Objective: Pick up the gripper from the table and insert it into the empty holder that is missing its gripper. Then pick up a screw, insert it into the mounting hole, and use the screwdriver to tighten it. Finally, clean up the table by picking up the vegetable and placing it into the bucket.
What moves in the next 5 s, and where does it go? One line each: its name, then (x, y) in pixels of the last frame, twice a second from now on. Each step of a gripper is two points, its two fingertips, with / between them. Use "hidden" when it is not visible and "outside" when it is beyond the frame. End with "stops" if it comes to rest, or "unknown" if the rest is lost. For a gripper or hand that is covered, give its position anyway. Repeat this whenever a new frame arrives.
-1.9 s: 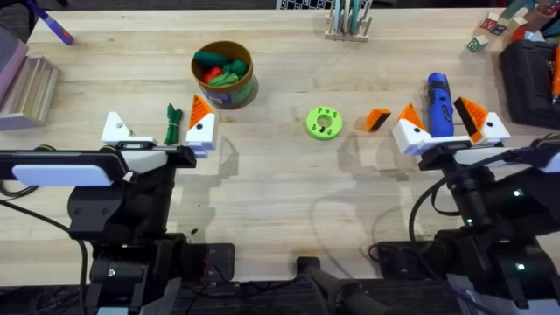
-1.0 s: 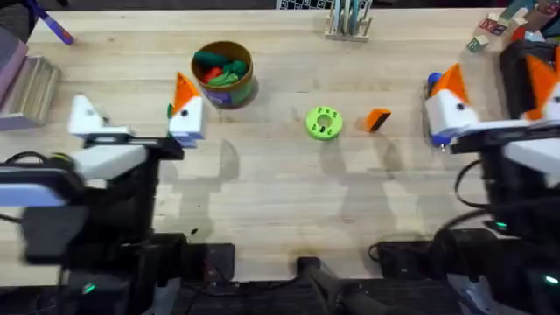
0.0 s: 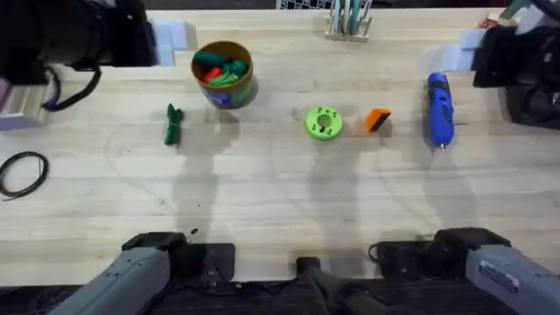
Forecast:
left gripper: (107, 39)/(192, 38) (120, 65)/(204, 69) (101, 98)/(178, 108) (126, 114)/(196, 122) (136, 120)/(202, 130) (151, 119)/(186, 129) (160, 119)/(176, 128) (152, 100)/(171, 110) (143, 76)/(163, 85) (106, 70)/(185, 81) (106, 70)/(185, 81)

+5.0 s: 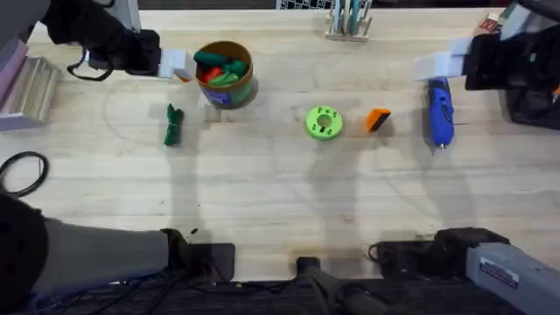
left gripper: (106, 70)/(185, 81) (106, 70)/(185, 81) (99, 45)/(191, 52) (93, 20)/(197, 23) (90, 4)/(207, 11) (99, 29)/(227, 60) (100, 62)/(234, 92) (148, 82)/(254, 126) (196, 101)/(274, 159) (212, 108)/(280, 165) (210, 111)/(278, 159)

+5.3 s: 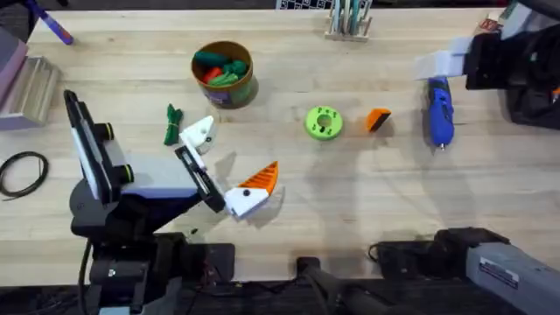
left gripper: (212, 116)/(277, 161) (218, 119)/(280, 171) (225, 122)/(284, 181) (230, 125)/(286, 189) stops
right gripper: (425, 75)/(504, 79) (425, 75)/(504, 79) (425, 75)/(504, 79) (425, 75)/(504, 79) (425, 75)/(504, 79) (425, 75)/(504, 79) (425, 75)/(504, 79) (419, 80)/(497, 81) (413, 84)/(489, 84) (402, 91)/(474, 89) (375, 109)/(427, 105)

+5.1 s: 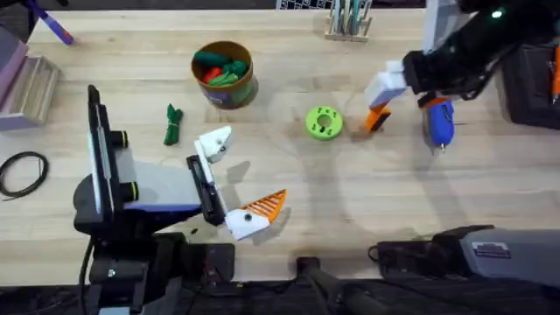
orange gripper finger with black pad: (377, 120) (377, 120) (377, 120) (377, 120) (377, 120) (376, 120) (377, 115) (367, 86) (351, 62) (335, 65) (331, 76)
right gripper: (371, 111)/(421, 107) (363, 115)/(407, 111) (361, 118)/(401, 115) (361, 118)/(398, 115) (368, 118)/(391, 116) (373, 117)/(385, 118) (375, 112)/(383, 114) (367, 84)/(375, 89) (353, 60)/(360, 67) (341, 66)/(347, 74) (340, 79)/(345, 87)

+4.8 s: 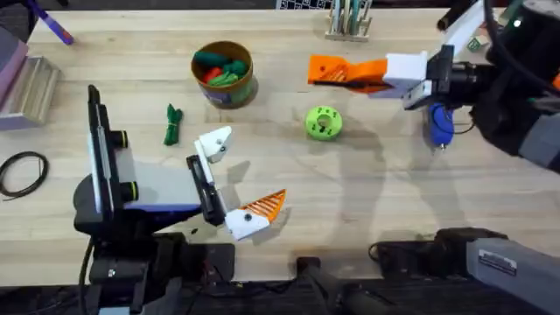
orange gripper finger with black pad: (333, 72) (328, 83) (304, 102) (280, 122) (259, 139) (253, 147) (251, 148) (249, 147) (245, 149) stops
right gripper: (341, 76)/(347, 84) (336, 86)/(341, 94) (313, 101)/(319, 109) (288, 119)/(294, 126) (267, 135)/(273, 141) (262, 141)/(268, 147) (261, 142)/(267, 148) (258, 140)/(264, 147) (255, 143)/(261, 149) stops

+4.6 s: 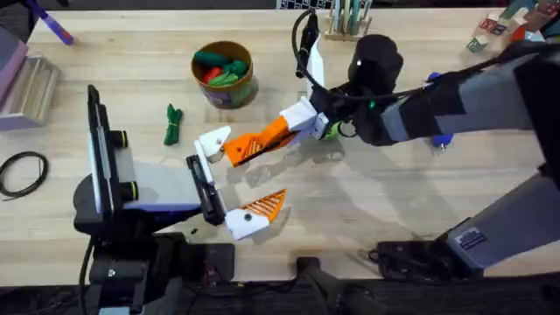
orange gripper finger with black pad: (244, 149) (242, 148) (241, 147) (237, 146) (231, 145) stops
right gripper: (255, 143)/(261, 149) (253, 142)/(259, 148) (251, 141)/(257, 147) (248, 140)/(254, 146) (242, 139)/(248, 146) stops

